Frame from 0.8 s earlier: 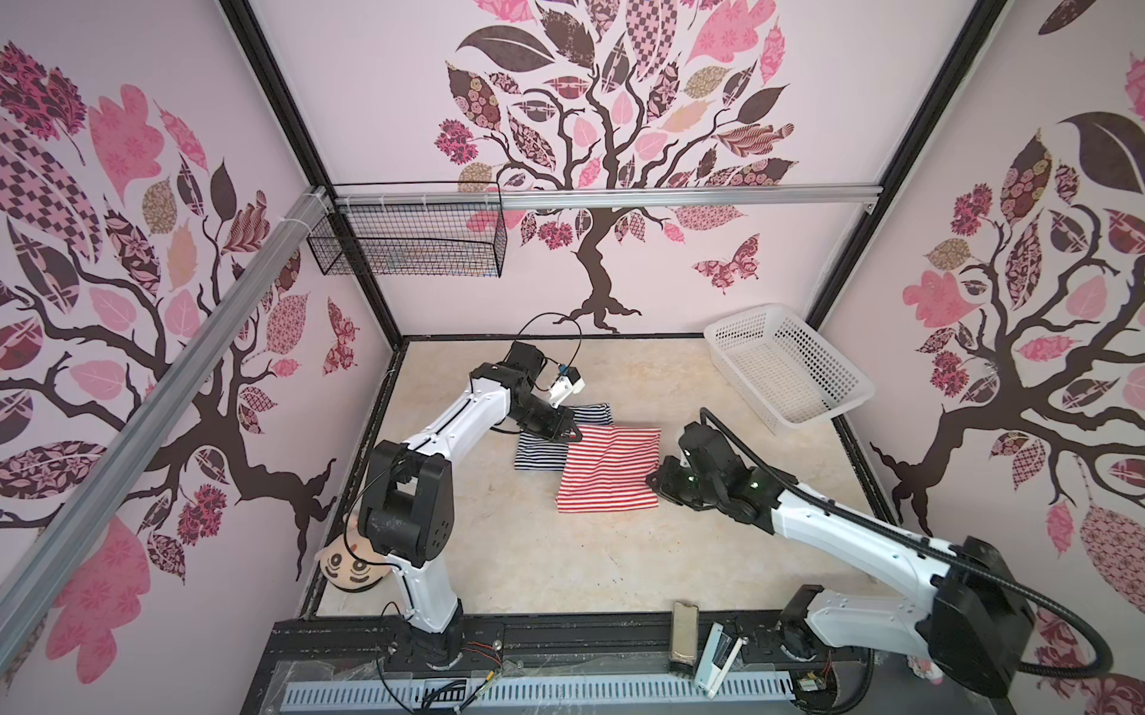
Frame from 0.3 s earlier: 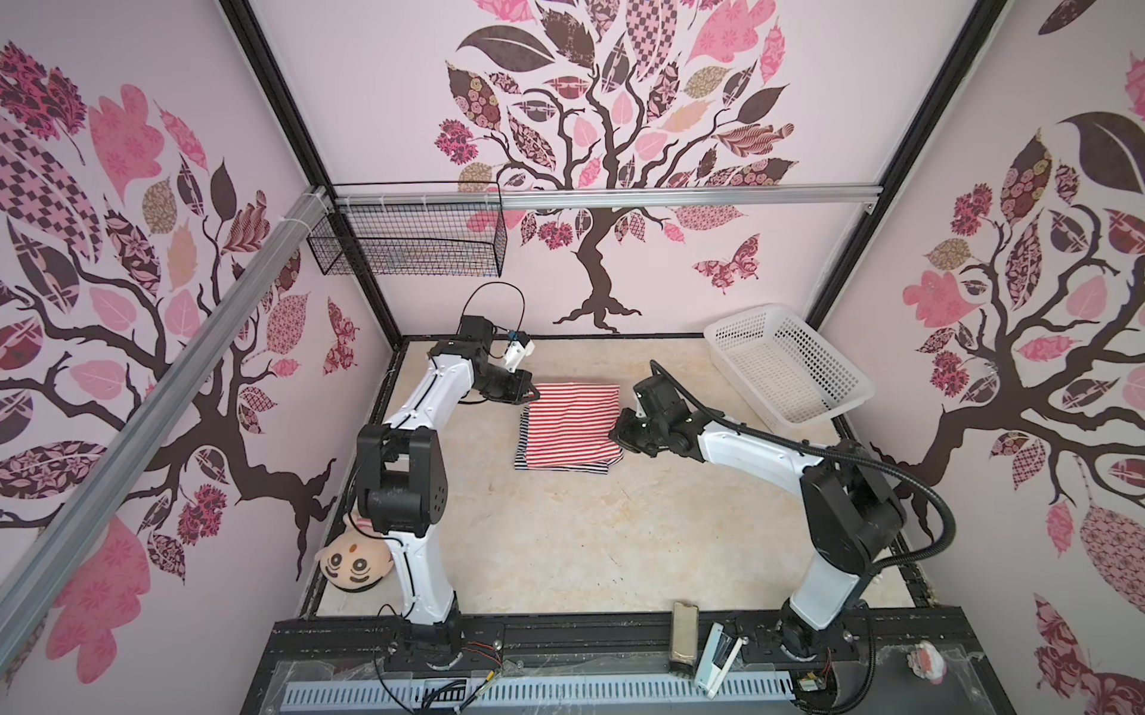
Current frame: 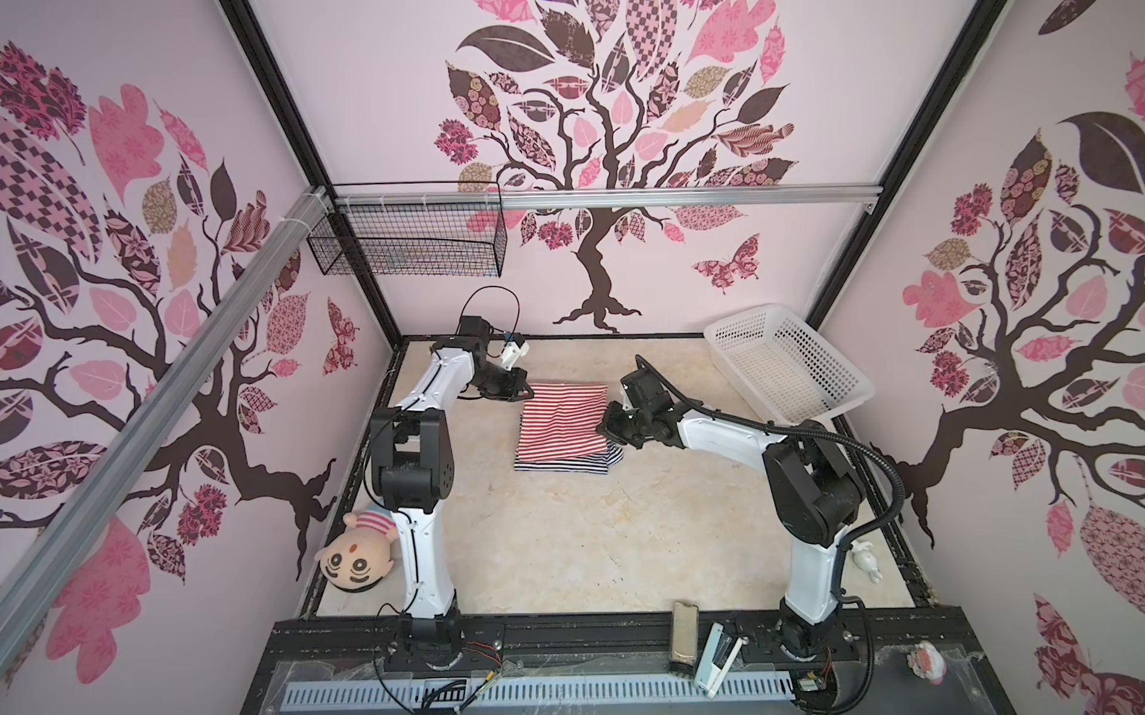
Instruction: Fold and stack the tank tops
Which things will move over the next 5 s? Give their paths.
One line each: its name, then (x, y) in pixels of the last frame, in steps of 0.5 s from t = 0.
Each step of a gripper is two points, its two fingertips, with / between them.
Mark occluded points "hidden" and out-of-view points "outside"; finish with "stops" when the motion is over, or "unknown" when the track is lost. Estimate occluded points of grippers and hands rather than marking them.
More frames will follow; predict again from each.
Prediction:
left gripper: (530, 399)/(533, 391) (528, 404)/(531, 397) (519, 413)/(522, 404) (537, 415)/(544, 404) (528, 429)/(533, 420) (531, 425)/(538, 416) (533, 463)/(540, 456) (513, 450)/(521, 438) (504, 457)/(508, 435) (494, 463)/(495, 433) (494, 466)/(494, 433)
right gripper: (598, 429)/(603, 438) (599, 434)/(605, 443) (599, 438)/(607, 447) (585, 424)/(592, 433) (589, 445)/(596, 454) (574, 399)/(583, 408) (587, 416)/(596, 424) (608, 418)/(617, 427) (664, 422)/(668, 439) (721, 426)/(718, 450) (731, 427)/(726, 455)

